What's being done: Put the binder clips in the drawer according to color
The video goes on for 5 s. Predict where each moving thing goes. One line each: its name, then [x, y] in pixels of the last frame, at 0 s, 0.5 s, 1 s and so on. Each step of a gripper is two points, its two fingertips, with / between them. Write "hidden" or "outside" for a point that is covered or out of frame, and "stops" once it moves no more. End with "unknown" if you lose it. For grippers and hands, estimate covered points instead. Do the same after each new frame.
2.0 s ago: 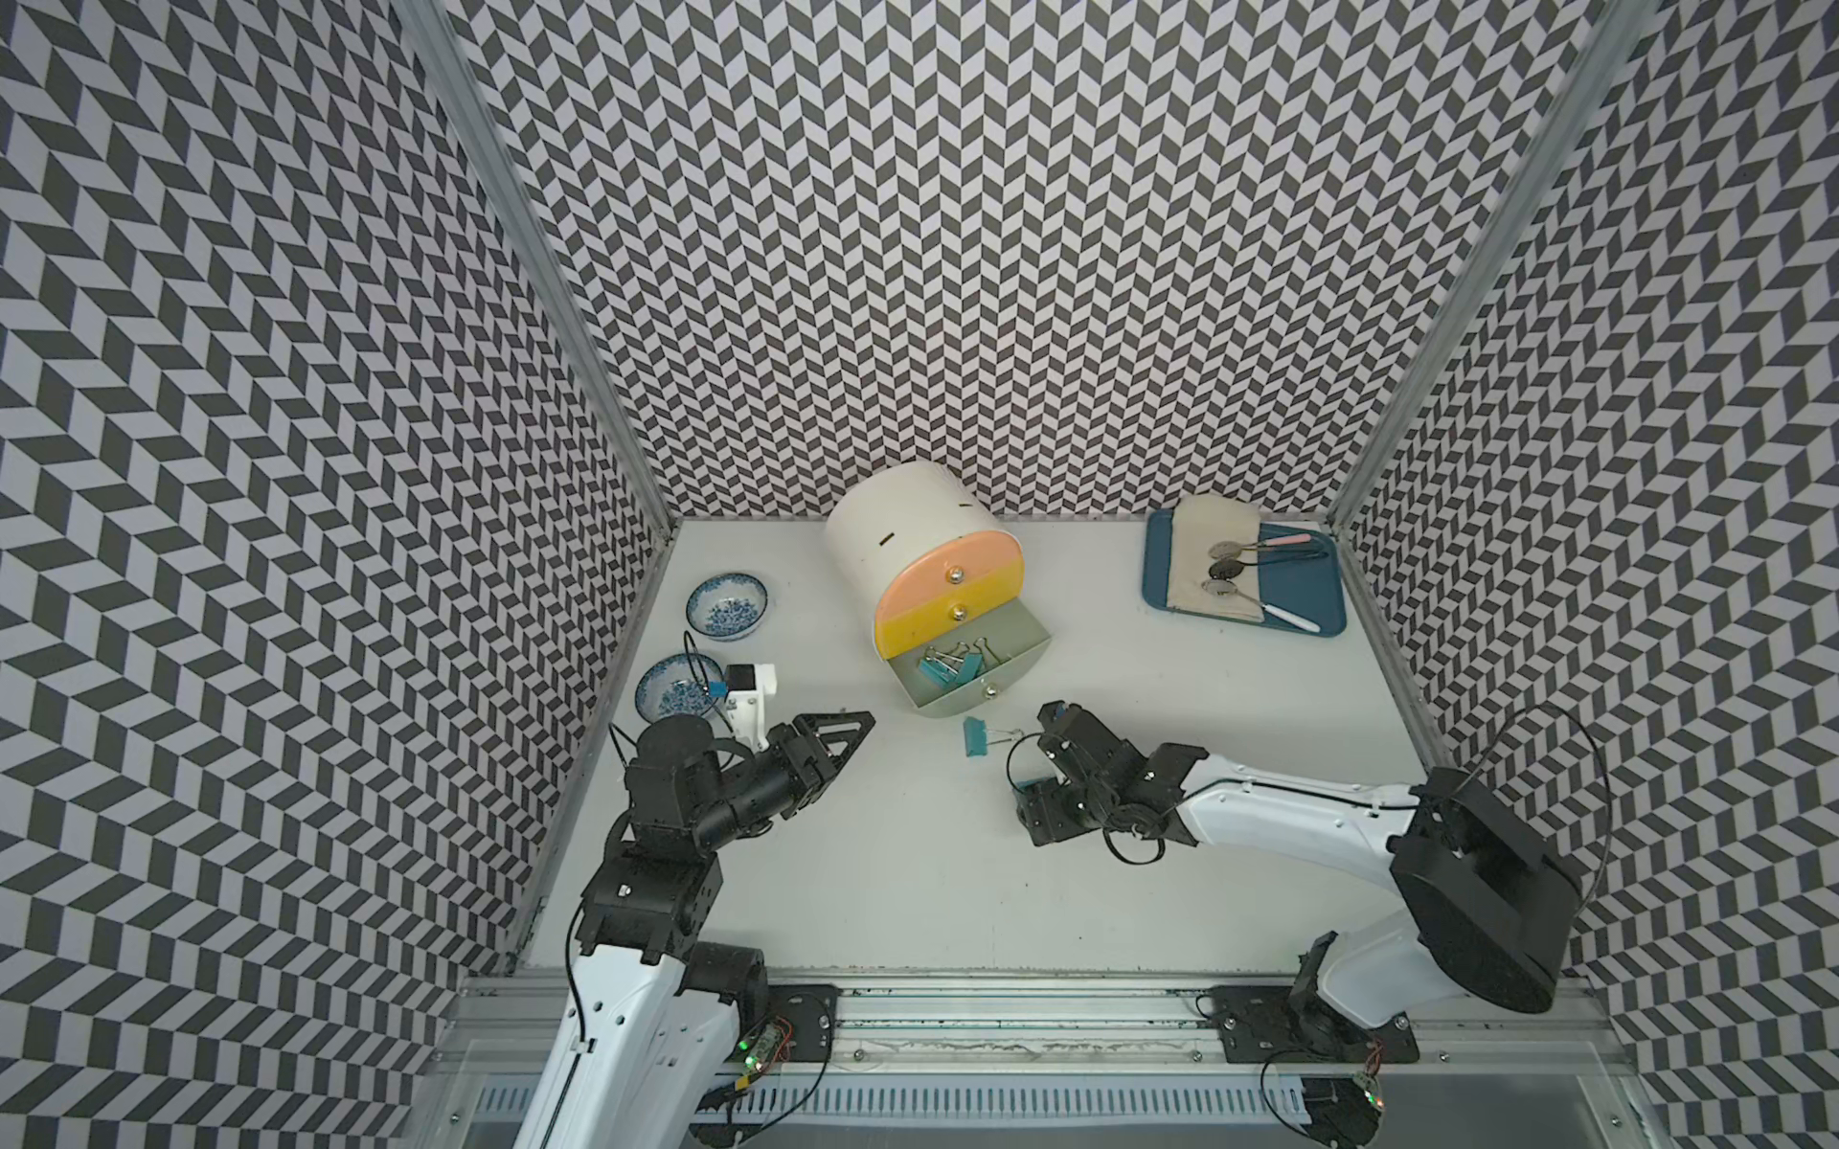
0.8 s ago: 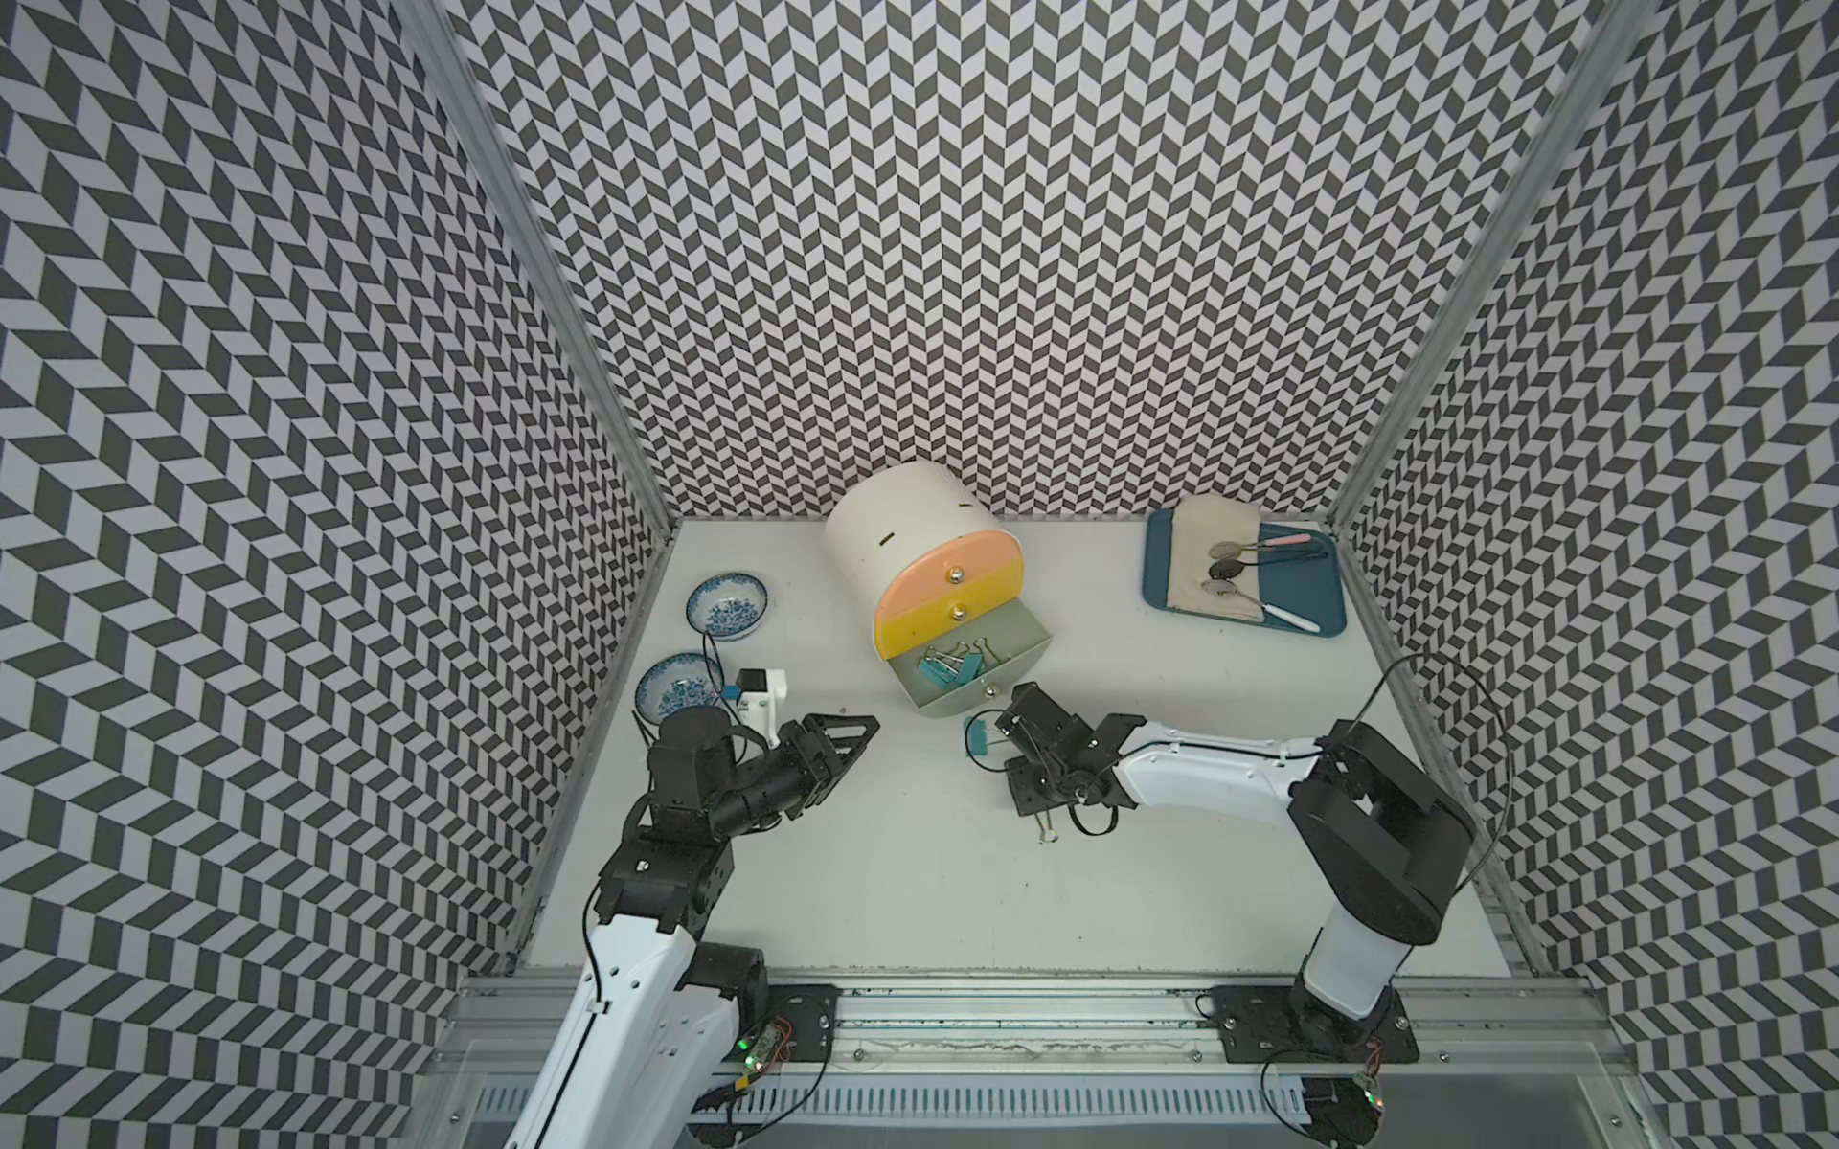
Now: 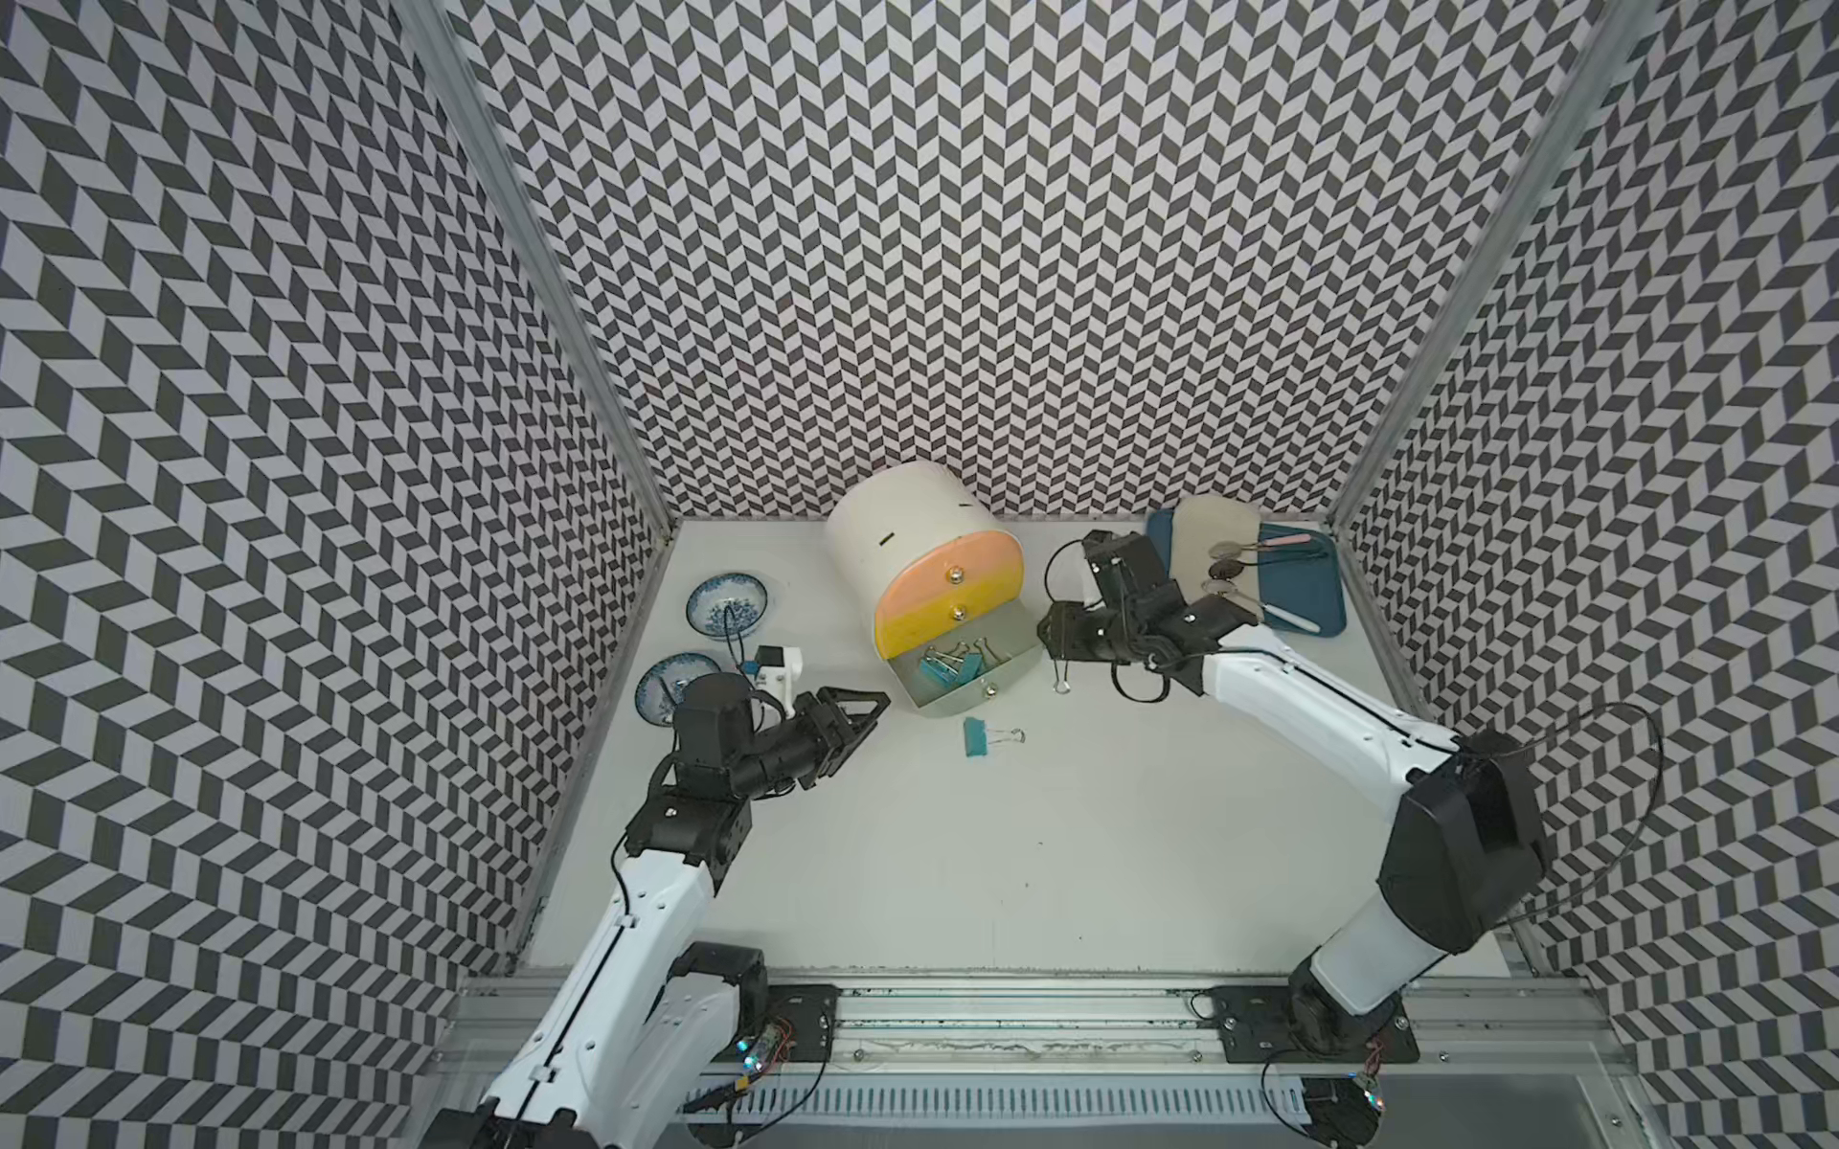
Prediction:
teal binder clip: [1060, 661] [1044, 642] [1028, 624] [1008, 615] [977, 643] stops
robot's left gripper: [874, 717]/[887, 698] [902, 698]/[915, 680] [919, 691]/[931, 673] [919, 685]/[932, 668] [918, 684]/[931, 667] [897, 680]/[910, 664] [871, 692]/[885, 675] [863, 701]/[877, 684] stops
robot's right gripper: [1039, 631]/[1073, 633] [1016, 592]/[1046, 598] [1004, 585]/[1033, 592] [1002, 584]/[1037, 593] [1017, 596]/[1051, 604] [1060, 685]/[1063, 685] [1019, 725]/[1021, 726] [1015, 734]/[1017, 734] [1009, 727]/[1011, 728] [1014, 736]/[1016, 736] [1037, 762]/[1040, 762]

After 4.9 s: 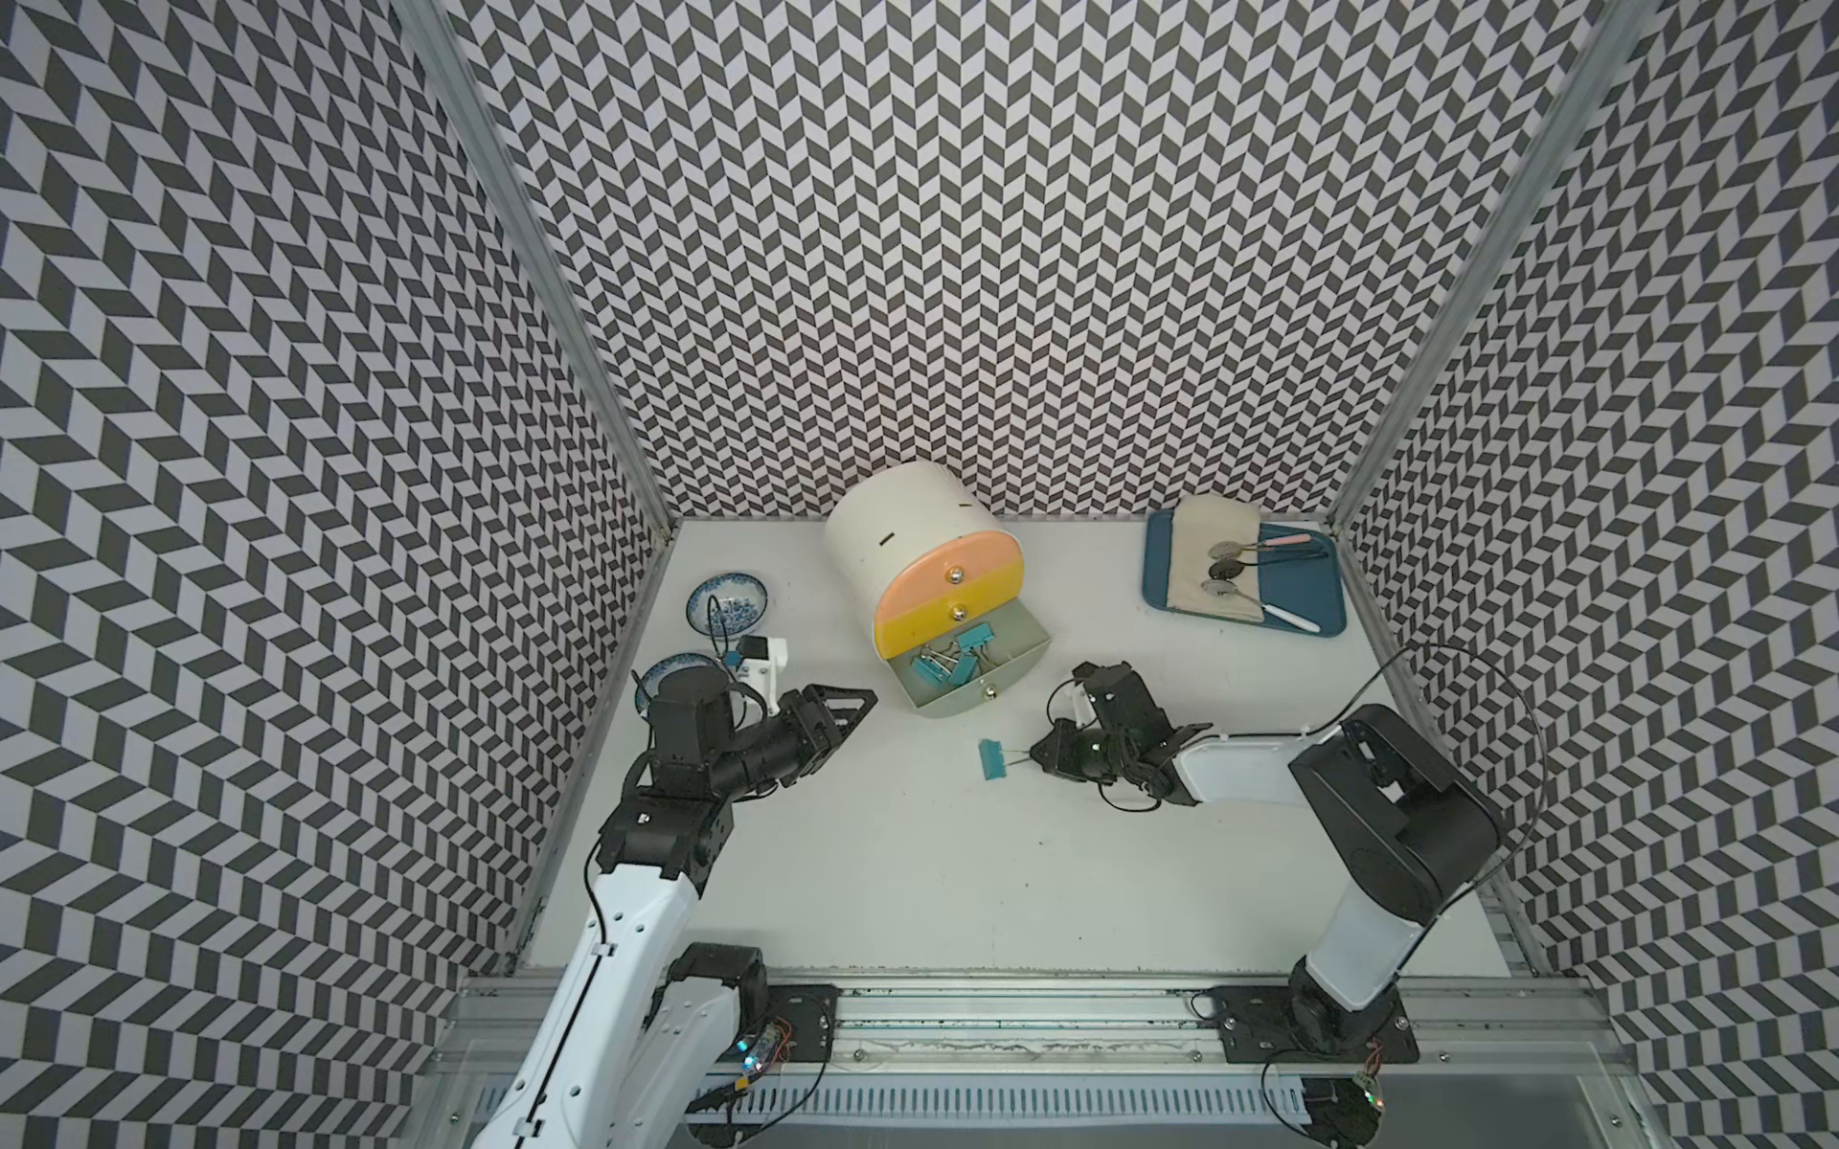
teal binder clip: [1003, 758] [1017, 793] [1017, 807] [1017, 807] [1017, 807] [1011, 824] [1011, 835] [1011, 839] [1011, 839] [1014, 834] [1035, 796]
robot's right gripper: [1031, 754]/[1033, 755] [1048, 808]/[1051, 808] [1041, 783]/[1043, 783] [1046, 788]/[1048, 788] [1055, 806]/[1057, 806] [1034, 852]/[1036, 852] [1010, 845]/[1036, 836] [985, 824]/[1040, 804] [981, 822]/[1028, 807] [989, 817]/[1024, 807] [1015, 774]/[1051, 768]

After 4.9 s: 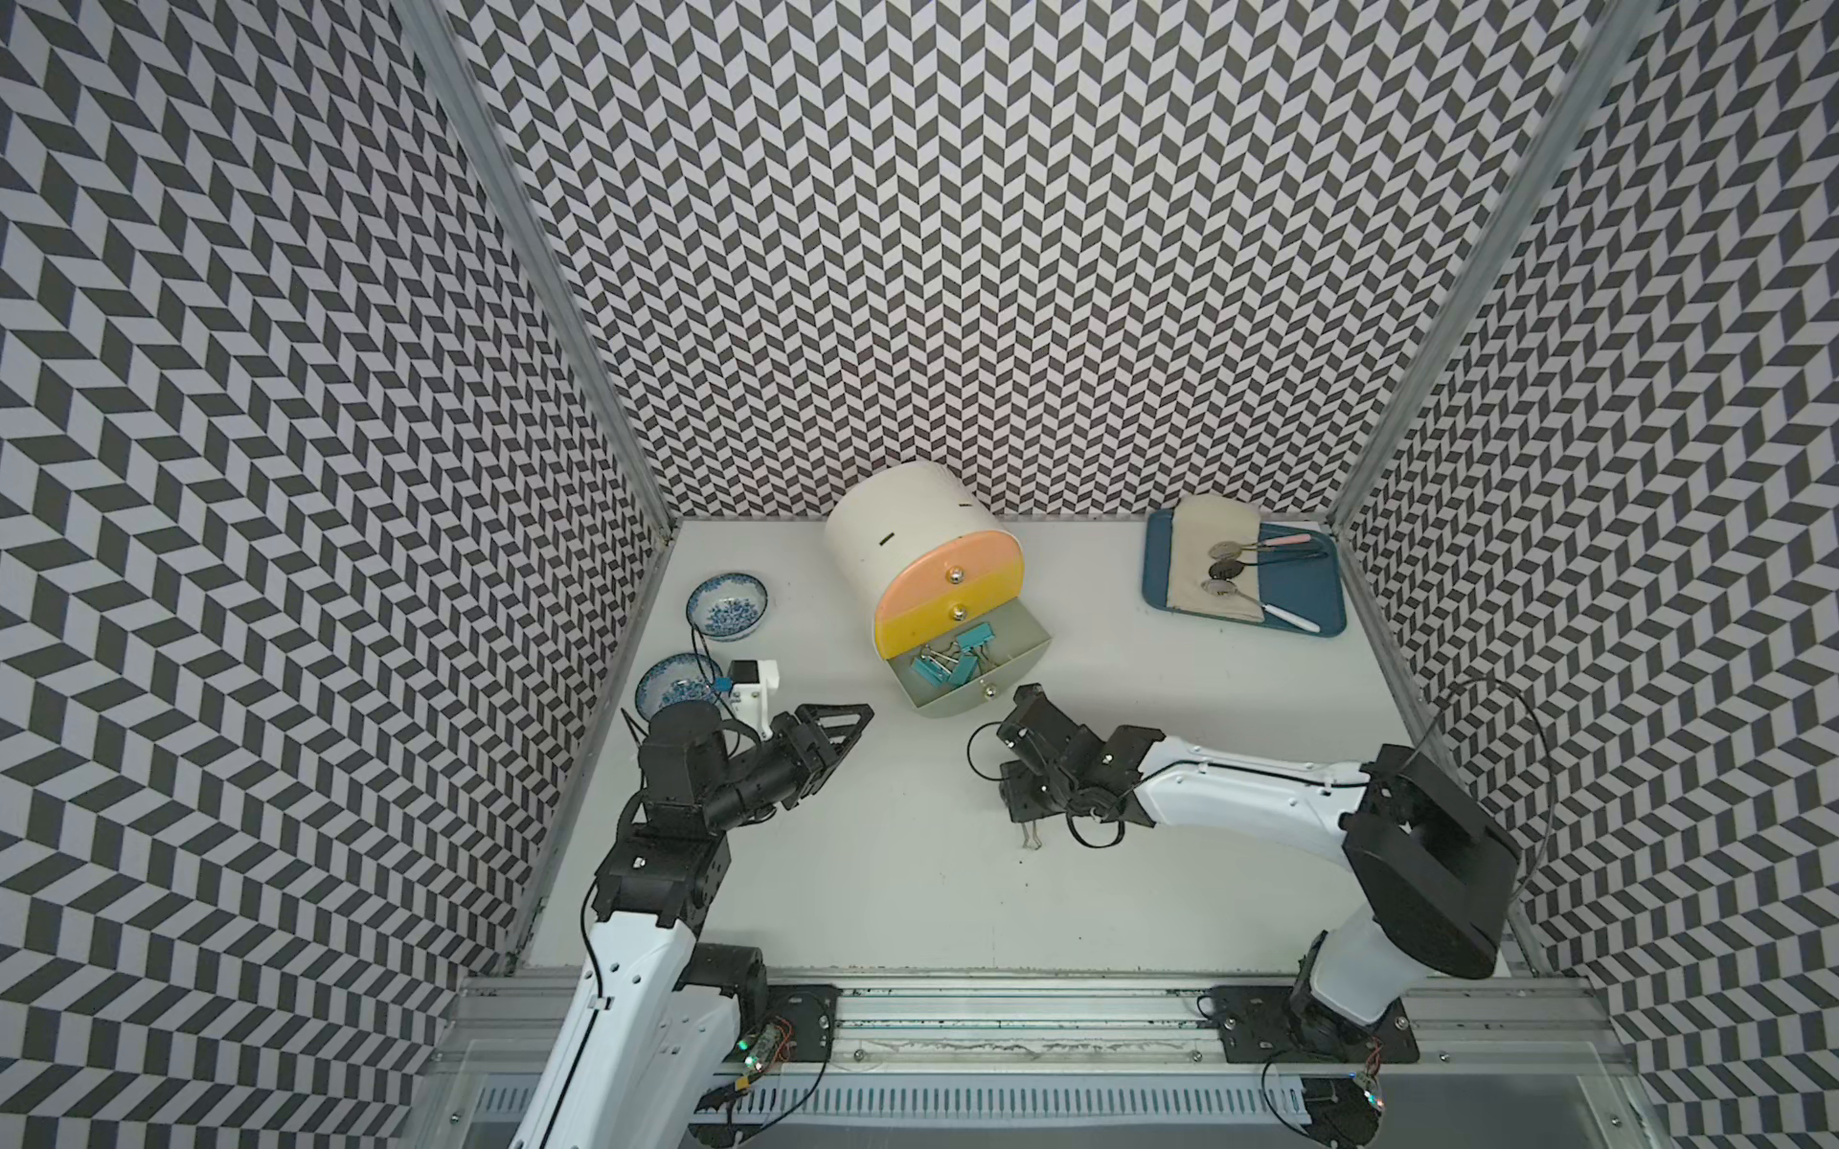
teal binder clip: [1026, 816] [1072, 718] [1051, 626] [1020, 609] [997, 649] stops
robot's left gripper: [858, 728]/[870, 710] [866, 708]/[877, 689] [881, 702]/[892, 683] [880, 698]/[892, 679] [880, 687]/[892, 669] [877, 685]/[890, 667] [873, 690]/[886, 672] [869, 700]/[882, 683] stops
robot's right gripper: [1005, 789]/[1041, 781] [1057, 691]/[1092, 692] [1032, 597]/[1064, 602] [1010, 590]/[1039, 597] [1003, 581]/[1042, 592] [1024, 612]/[1054, 620] [1026, 680]/[1045, 688] [1000, 696]/[1016, 705] [996, 706]/[1011, 716] [987, 697]/[1002, 707] [980, 697]/[992, 705]

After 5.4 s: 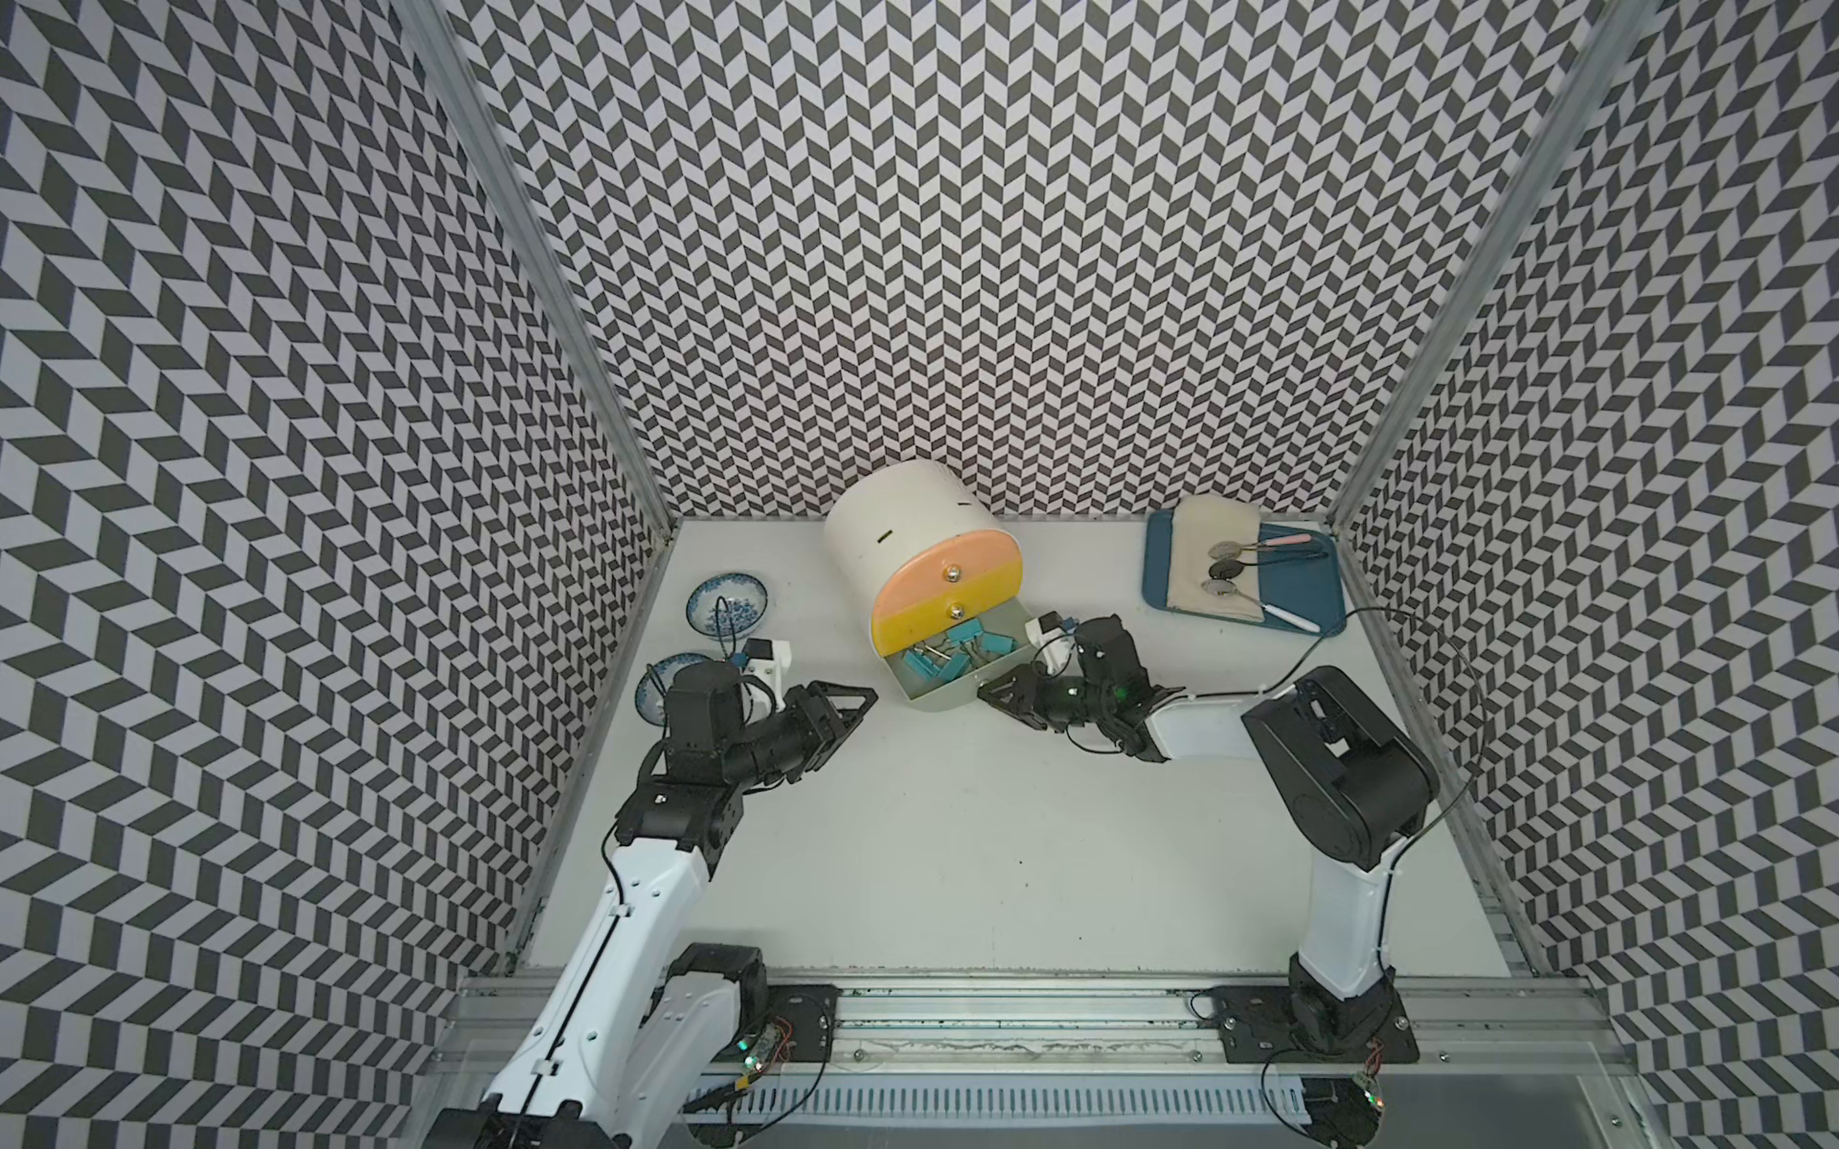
gray-green drawer: [963, 652] [954, 641] [948, 635] [945, 628] stops
robot's left gripper: [860, 713]/[874, 694] [861, 714]/[875, 695] [858, 713]/[872, 694] [857, 715]/[871, 696] [854, 717]/[869, 697] [851, 720]/[866, 700] [836, 705]/[853, 685] [717, 636]/[772, 612] [664, 651]/[743, 623] [696, 686]/[767, 663] [716, 669]/[787, 655]
robot's right gripper: [977, 693]/[987, 700] [967, 672]/[976, 680] [965, 655]/[968, 657] [964, 644]/[965, 645] [961, 631]/[962, 633] [959, 622]/[960, 623] [979, 631]/[981, 633] [1071, 575]/[1113, 577] [1212, 616]/[1292, 626] [1235, 664]/[1310, 681] [1231, 647]/[1308, 661]

